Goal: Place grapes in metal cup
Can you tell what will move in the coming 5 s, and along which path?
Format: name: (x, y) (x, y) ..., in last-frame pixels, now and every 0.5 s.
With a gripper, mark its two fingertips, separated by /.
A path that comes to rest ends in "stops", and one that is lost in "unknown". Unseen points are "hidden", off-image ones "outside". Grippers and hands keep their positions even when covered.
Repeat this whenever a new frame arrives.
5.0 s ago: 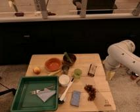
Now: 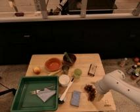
bunch of dark red grapes: (91, 92) (91, 92) (90, 91) (90, 90) (90, 90) (90, 89) (90, 88) (90, 88) (90, 87) (90, 86) (90, 86)
robot's right gripper: (97, 101)/(92, 84) (96, 101)/(91, 85) (95, 102)/(91, 86) (95, 102)/(90, 86) (95, 102)/(90, 86) (94, 99)/(91, 89) (93, 97)/(91, 90) (92, 95)/(92, 93) (93, 93)/(92, 92) (93, 91)/(92, 90) (92, 87)/(92, 85)

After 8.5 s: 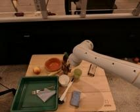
robot's right gripper: (69, 68)/(69, 67) (68, 67)/(68, 66) (67, 66)/(66, 65) (67, 66)/(66, 65) (67, 65)/(66, 65) (66, 65)/(65, 65) (67, 65)/(66, 64) (67, 65)/(66, 65) (66, 66)/(65, 65) (66, 65)/(65, 65) (68, 67)/(62, 63)

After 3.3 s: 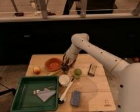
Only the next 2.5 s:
robot's right gripper: (67, 65)/(66, 64) (66, 66)/(65, 65) (66, 65)/(65, 65) (67, 66)/(64, 64) (71, 69)/(61, 61) (73, 69)/(61, 61)

